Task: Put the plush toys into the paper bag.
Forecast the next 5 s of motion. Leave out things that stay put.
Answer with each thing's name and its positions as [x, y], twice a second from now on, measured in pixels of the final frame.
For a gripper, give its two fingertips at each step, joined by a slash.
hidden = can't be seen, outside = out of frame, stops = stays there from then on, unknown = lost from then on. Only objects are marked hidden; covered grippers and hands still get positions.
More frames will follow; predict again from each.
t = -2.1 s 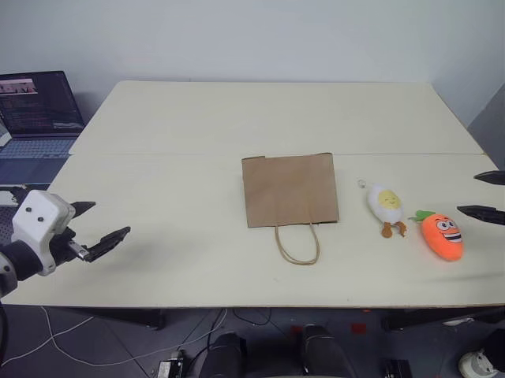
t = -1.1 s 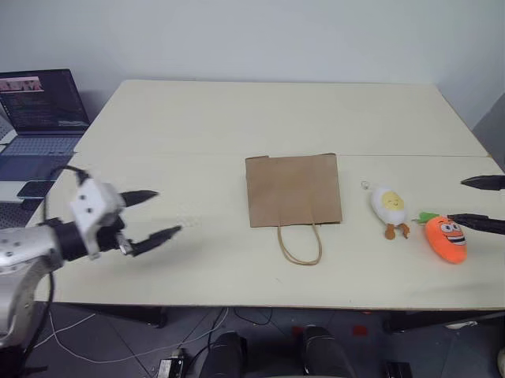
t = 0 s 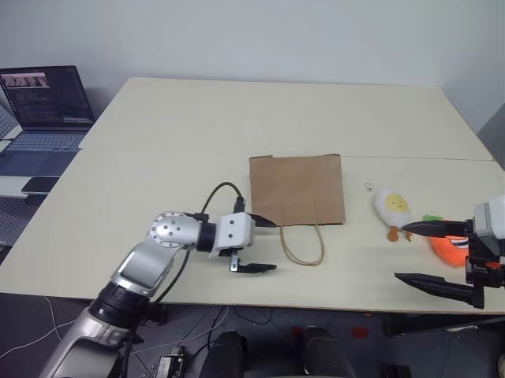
brown paper bag: [297, 191] [297, 191] [297, 191] [298, 187] [302, 180] [306, 180] [306, 180] [300, 174] [301, 173] [305, 171] [305, 176]
left gripper: [278, 226]/[277, 267] [299, 233]/[299, 262] [310, 237]/[310, 251] [322, 220]/[324, 226] [335, 183]/[334, 187] [339, 171]/[338, 175] [337, 137]/[337, 141] [331, 80]/[331, 84] [335, 109]/[335, 113] [343, 117]/[342, 120] [350, 122]/[349, 126]
right gripper: [401, 228]/[395, 275] [397, 230]/[388, 276] [394, 229]/[383, 276] [375, 220]/[361, 254] [329, 218]/[326, 223] [305, 201]/[302, 205] [301, 198]/[297, 203] [305, 202]/[300, 208] [303, 195]/[298, 197] [363, 173]/[336, 199] [402, 198]/[373, 219]

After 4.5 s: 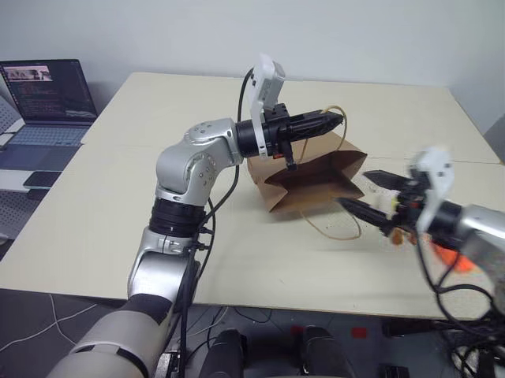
brown paper bag: [305, 171] [305, 176] [306, 175] [306, 174] [306, 175] [308, 176] [310, 180] [313, 183] [318, 187] stops
white egg plush toy: [395, 213] [395, 213] [402, 207] [406, 190] [349, 193] [313, 191] hidden [320, 179] [325, 185] stops
orange carrot plush toy: [451, 244] [451, 244] [451, 244] [451, 244] [451, 244] hidden [451, 244] [451, 244] [451, 244] [447, 241] [439, 236]
left gripper: [343, 117]/[342, 120] [350, 122]/[349, 126] [346, 123]/[345, 127] [344, 126]/[343, 129] [349, 126]/[348, 130] [352, 124]/[351, 128] [352, 134]/[351, 138] [357, 139]/[357, 143] [364, 147]/[363, 151] [371, 147]/[370, 151] [366, 148]/[365, 152]
right gripper: [363, 173]/[336, 199] [402, 198]/[373, 219] [404, 201]/[393, 211] [412, 182]/[402, 190] [355, 183]/[346, 193] [314, 183]/[304, 191] [309, 178]/[289, 191] [364, 161]/[335, 190] [452, 205]/[419, 228] [487, 228]/[450, 239] [442, 232]/[429, 238]

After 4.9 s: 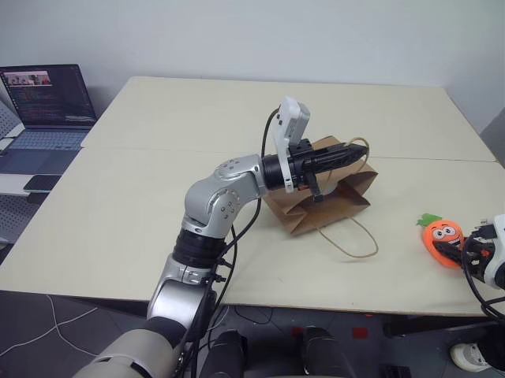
brown paper bag: [319, 186] [317, 185] [317, 185] [317, 185] [317, 186] [318, 187] [314, 186] [313, 185] [308, 173] [313, 169] [317, 168]
orange carrot plush toy: [443, 241] [422, 215] [369, 206] [338, 202] [322, 202] [306, 198] [302, 196] [301, 196] [294, 183] [295, 175] hidden
left gripper: [368, 148]/[367, 152] [360, 146]/[359, 150] [361, 145]/[360, 149] [361, 145]/[360, 149] [361, 144]/[360, 148] [361, 145]/[360, 149] [357, 127]/[356, 131] [352, 123]/[351, 127] [336, 119]/[335, 123] [325, 117]/[324, 121] [329, 112]/[334, 120]
right gripper: [446, 237]/[432, 243] [426, 209]/[417, 217] [373, 200]/[364, 206] [342, 194]/[333, 202] [325, 190]/[312, 202] [346, 181]/[327, 199] [381, 224]/[359, 231] [371, 231]/[359, 234] [357, 199]/[355, 202] [357, 134]/[354, 138] [361, 120]/[357, 123]

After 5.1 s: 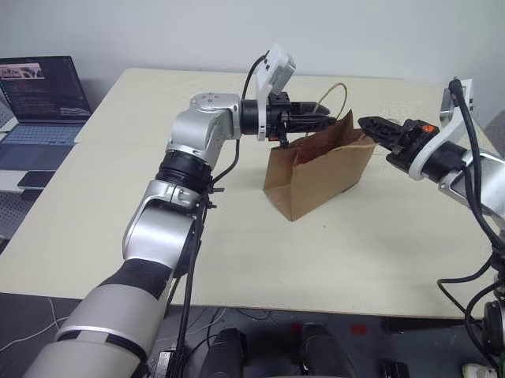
brown paper bag: [318, 168] [319, 168] [323, 166] [322, 163] [321, 164] [322, 164] [321, 164] [324, 164] [325, 166] [327, 169] [328, 179]
left gripper: [330, 110]/[337, 120] [292, 93]/[310, 119] [265, 134]/[287, 158] [273, 145]/[298, 165] [258, 138]/[282, 153] [272, 150]/[294, 165] [271, 146]/[292, 162] [282, 154]/[305, 174] [290, 157]/[305, 171] [299, 161]/[303, 165] [295, 169]/[298, 173]
right gripper: [361, 119]/[358, 122] [365, 126]/[353, 128] [398, 143]/[376, 171] [391, 155]/[373, 192] [394, 159]/[377, 198] [386, 166]/[372, 207] [386, 167]/[372, 207] [389, 167]/[374, 208] [388, 167]/[373, 207] [387, 166]/[371, 206] [391, 177]/[375, 220]

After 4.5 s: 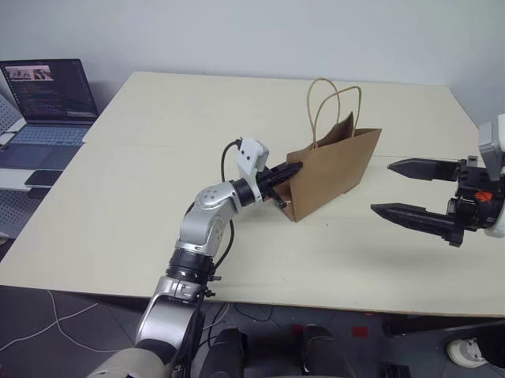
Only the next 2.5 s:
brown paper bag: [327, 169] [328, 179] [329, 190] [328, 198] stops
left gripper: [299, 161]/[303, 165] [295, 169]/[298, 173] [291, 176]/[294, 181] [284, 174]/[288, 193] [223, 165]/[233, 187] [183, 165]/[198, 191]
right gripper: [387, 166]/[371, 206] [391, 177]/[375, 220] [395, 188]/[380, 234] [394, 195]/[379, 243] [413, 161]/[398, 205] [436, 146]/[432, 192]

